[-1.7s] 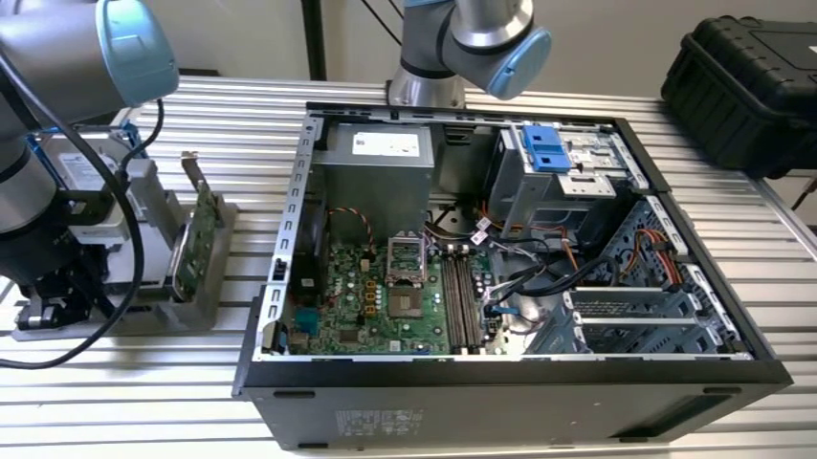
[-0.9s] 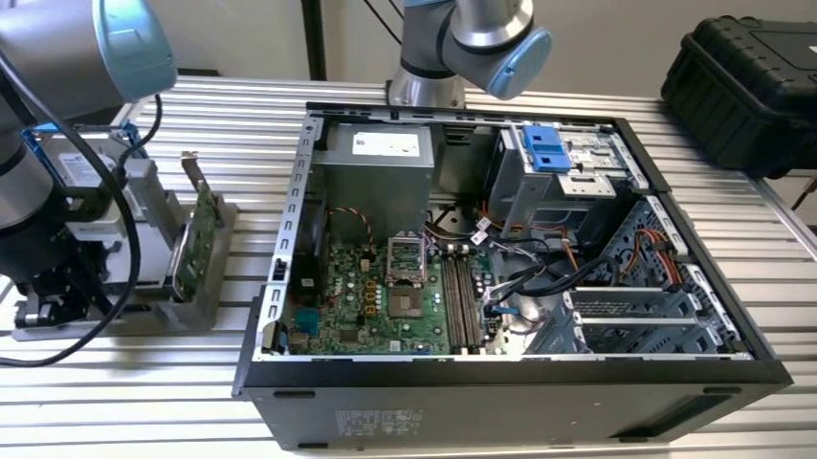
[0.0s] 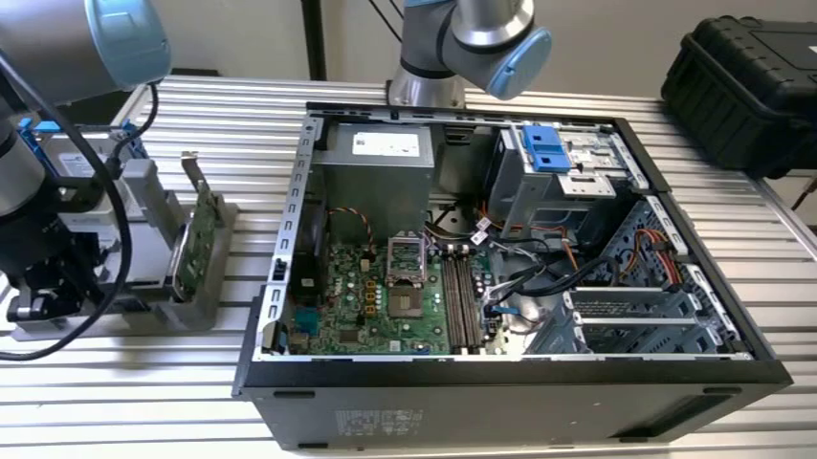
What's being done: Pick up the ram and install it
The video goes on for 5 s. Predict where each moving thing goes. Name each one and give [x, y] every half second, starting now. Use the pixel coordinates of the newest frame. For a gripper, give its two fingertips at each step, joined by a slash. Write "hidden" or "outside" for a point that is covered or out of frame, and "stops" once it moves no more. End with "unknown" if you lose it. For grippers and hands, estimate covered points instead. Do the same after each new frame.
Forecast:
RAM stick: [82, 303] [80, 302] [78, 301] [77, 300] [76, 299] [74, 297] [72, 295] [71, 292] [68, 290] stops
gripper: [90, 309]/[90, 309] [89, 307]/[89, 307] [88, 306]/[88, 306] [87, 305]/[87, 305] [86, 304]/[86, 304] [84, 302]/[84, 302] [82, 299]/[82, 299] [80, 297]/[80, 297] [78, 295]/[78, 295] [75, 292]/[75, 292] [73, 290]/[73, 290]

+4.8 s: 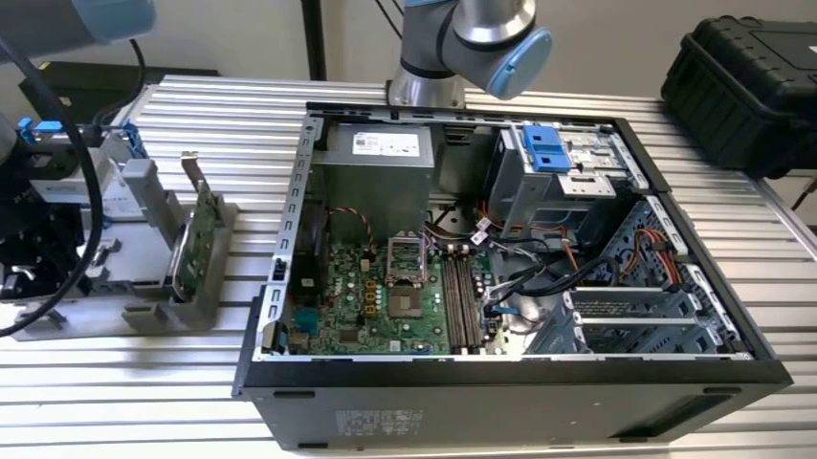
RAM stick: [65, 287] [63, 285] [61, 283] [58, 281] [56, 279] [54, 277] [52, 275] [49, 272] [48, 270] stops
gripper: [74, 291]/[74, 291] [72, 288]/[72, 288] [69, 286]/[69, 286] [66, 283]/[66, 283] [64, 280]/[64, 280] [61, 278]/[61, 278] [59, 275]/[59, 275] [57, 273]/[57, 273] [54, 271]/[54, 271] stops

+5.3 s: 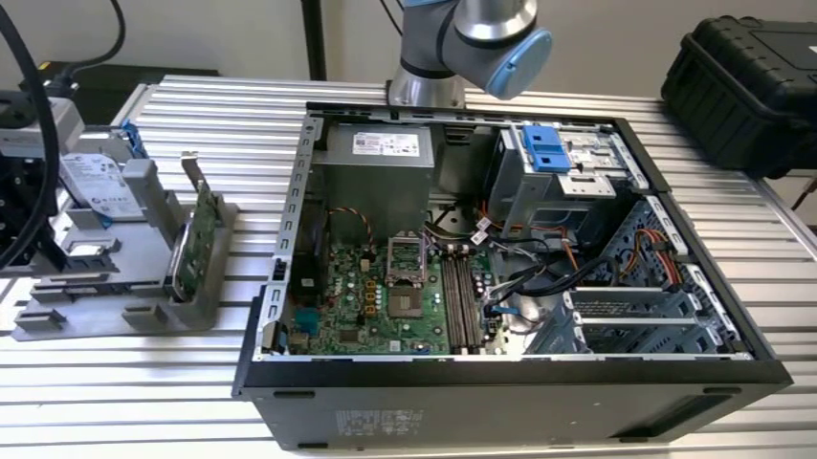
RAM stick: [43, 265] [42, 263] [40, 262] [38, 260] [37, 258] [35, 257] [33, 255] [31, 252] [30, 250] stops
gripper: [49, 266]/[49, 266] [46, 264]/[46, 264] [44, 262]/[44, 262] [43, 261]/[43, 261] [40, 260]/[40, 260] [38, 258]/[38, 258] [34, 256]/[34, 256] [30, 253]/[30, 253] [27, 250]/[27, 250] [23, 247]/[23, 247] [20, 244]/[20, 244]

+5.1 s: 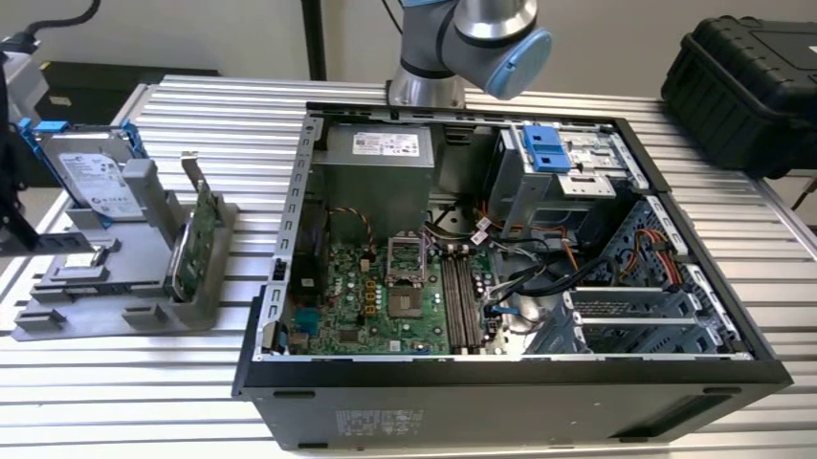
RAM stick: [25, 245] [24, 242] [23, 240] [22, 237] [21, 234] [20, 231] [19, 228] [19, 225] [18, 222] [17, 219] [17, 216]
gripper: [20, 244]/[20, 244] [16, 241]/[16, 241] [13, 238]/[13, 238] [10, 236]/[10, 236] [7, 234]/[7, 234] [4, 232]/[4, 232] [1, 229]/[1, 229] outside outside outside outside

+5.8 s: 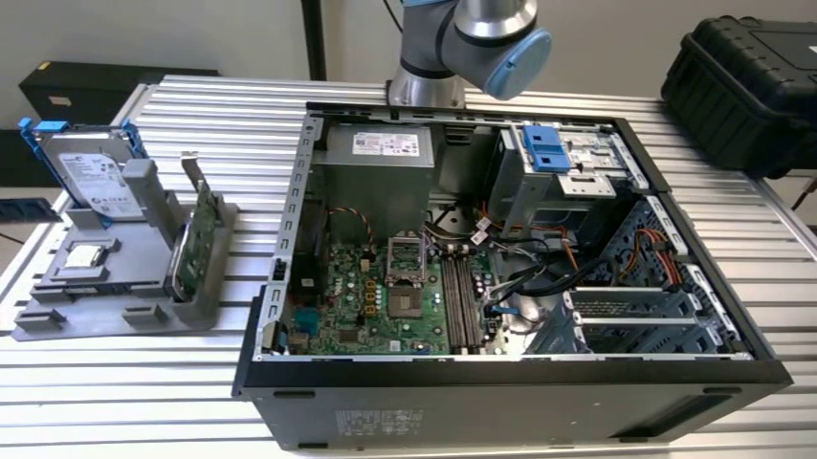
RAM stick: [15, 210] [14, 208] [14, 205] [13, 203] [12, 200] [11, 196] [10, 193] [9, 189] [8, 186] [7, 182] [6, 179]

